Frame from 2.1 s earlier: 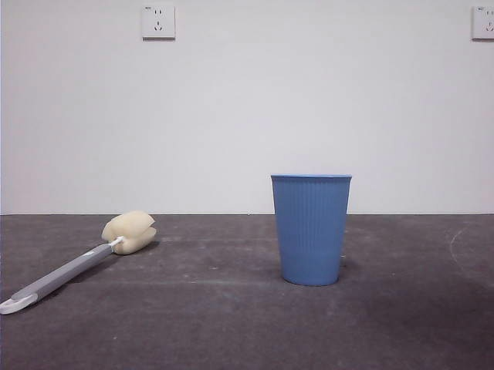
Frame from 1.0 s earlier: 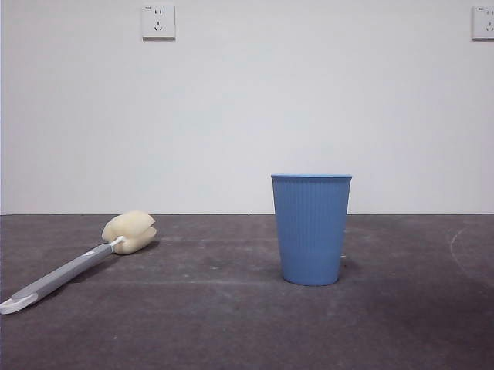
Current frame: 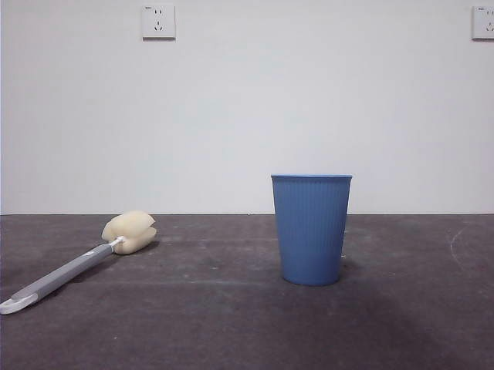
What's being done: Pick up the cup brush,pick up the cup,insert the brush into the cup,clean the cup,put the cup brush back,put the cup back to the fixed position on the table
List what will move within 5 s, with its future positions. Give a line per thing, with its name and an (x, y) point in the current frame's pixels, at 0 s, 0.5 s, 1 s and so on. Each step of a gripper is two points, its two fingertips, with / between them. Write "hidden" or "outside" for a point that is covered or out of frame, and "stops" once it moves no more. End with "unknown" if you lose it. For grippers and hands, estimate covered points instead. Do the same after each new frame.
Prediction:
left gripper: outside outside outside outside outside outside (26, 228)/(101, 226) (17, 283)/(98, 285) (28, 291)/(60, 296) (32, 284)/(60, 285) (36, 281)/(63, 281)

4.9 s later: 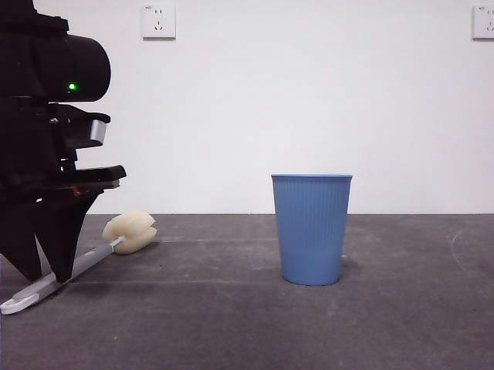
sponge cup brush with grey handle: (83, 261) (83, 261) (84, 258) (108, 198) (99, 85) (95, 42) (97, 38) (98, 38) (99, 37) (101, 36) (105, 37)
blue ribbed plastic cup: (311, 228) (311, 228) (311, 228) (311, 228) (311, 228) (311, 228) (311, 228) (311, 228) (311, 228) (313, 217) (321, 173)
left gripper: (36, 281)/(63, 281) (35, 281)/(62, 282) (32, 288)/(58, 293) (56, 223)/(77, 228) (41, 110)/(64, 114) (36, 76)/(55, 71) (35, 75)/(52, 68) (35, 76)/(52, 69) (36, 75)/(53, 68) (37, 75)/(54, 68) (32, 77)/(48, 71)
right gripper: outside outside outside outside (441, 31)/(492, 91) (395, 112)/(454, 169) (344, 200)/(404, 233) (305, 241)/(360, 249) (289, 238)/(334, 240) (283, 220)/(321, 224) (294, 179)/(330, 188)

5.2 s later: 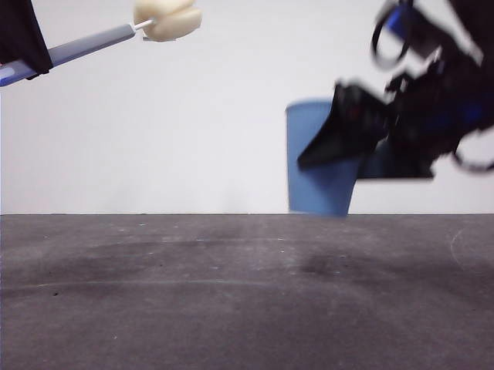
sponge cup brush with grey handle: (106, 38) (121, 47) (159, 124) (169, 149) (179, 177) (177, 178) (140, 167) (149, 165) (185, 189) (128, 138) (116, 140)
blue ribbed plastic cup: (324, 156) (395, 82) (451, 151) (402, 168) (330, 173) (316, 196) (333, 196) (324, 192) (310, 190) (325, 160) hidden
left gripper: (30, 78)/(46, 72) (9, 90)/(20, 87) (3, 143)/(2, 149) (27, 168)/(22, 174) (36, 190)/(31, 195) (42, 164)/(37, 170) (3, 148)/(0, 155) (29, 150)/(26, 156) (68, 187)/(63, 192) (24, 132)/(22, 139) (39, 144)/(49, 150)
right gripper: (299, 163)/(333, 174) (382, 92)/(418, 99) (471, 177)/(463, 161) (426, 199)/(412, 174) (358, 208)/(341, 180) (348, 231)/(326, 198) (365, 228)/(340, 197) (352, 227)/(332, 195) (334, 226)/(320, 194) (338, 194)/(337, 168) outside

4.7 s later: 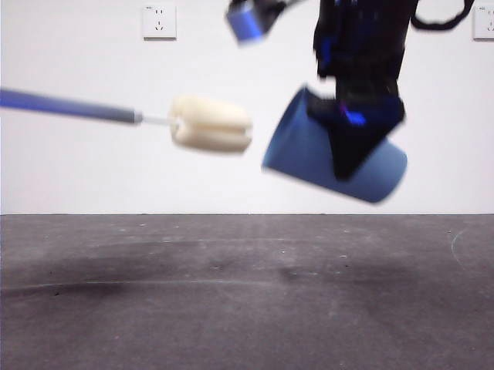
sponge cup brush with grey handle: (99, 112) (123, 153) (133, 194) (123, 237) (121, 256) stops
blue ribbed plastic cup: (333, 146) hidden hidden hidden (343, 0) (318, 0) (307, 140) (303, 225) stops
left gripper: (0, 102)/(0, 109) (57, 163)/(70, 168) (87, 217)/(110, 221) (78, 262)/(102, 267) (72, 283)/(119, 283) (65, 210)/(135, 196) (21, 55)/(85, 16) (12, 52)/(77, 12) (12, 52)/(77, 12) (8, 56)/(74, 16) (7, 57)/(73, 18)
right gripper: (341, 179)/(346, 156) outside outside outside outside outside (279, 160)/(318, 160) (276, 234)/(310, 230) (282, 236)/(315, 233) (284, 272)/(339, 262) (313, 253)/(384, 248)

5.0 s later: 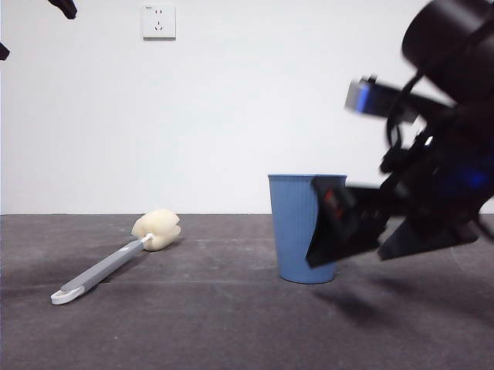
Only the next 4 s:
left gripper: (7, 57)/(73, 18) (16, 65)/(77, 16) (25, 58)/(46, 39) (34, 50)/(43, 43) (43, 41)/(50, 35) outside outside outside outside
right gripper: (309, 263)/(380, 255) (421, 30)/(490, 88) (475, 7)/(492, 50) outside outside outside outside outside outside

